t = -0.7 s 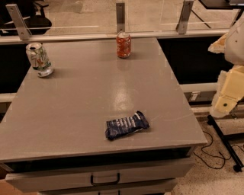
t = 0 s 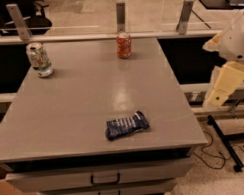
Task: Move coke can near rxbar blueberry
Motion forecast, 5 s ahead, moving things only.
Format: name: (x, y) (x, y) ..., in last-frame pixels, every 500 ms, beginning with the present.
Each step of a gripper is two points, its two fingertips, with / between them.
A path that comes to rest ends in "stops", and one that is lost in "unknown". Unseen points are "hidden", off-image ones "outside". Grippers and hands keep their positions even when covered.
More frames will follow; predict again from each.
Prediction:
robot gripper: (208, 107)/(204, 47) (182, 91)/(184, 38) (160, 71)/(170, 23) (158, 71)/(170, 23) (153, 69)/(168, 26) (143, 66)/(162, 30) (128, 61)/(148, 31) (118, 58)/(137, 33) (115, 53)/(129, 35) (116, 47)/(124, 35) (118, 43)/(123, 35)

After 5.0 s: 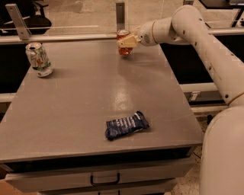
red coke can: (125, 43) (126, 46) (125, 50) (123, 54) (120, 64) (117, 79) (118, 87) (122, 91) (127, 96) (131, 99) (131, 99)
robot gripper: (118, 43)/(123, 35) (121, 48)/(125, 36) (121, 52)/(124, 39) (119, 56)/(122, 43) (116, 67)/(118, 52) (112, 83)/(114, 66) (113, 92)/(115, 73) (118, 97)/(118, 77) (123, 105)/(123, 77) (130, 112)/(129, 72) (139, 105)/(141, 58)

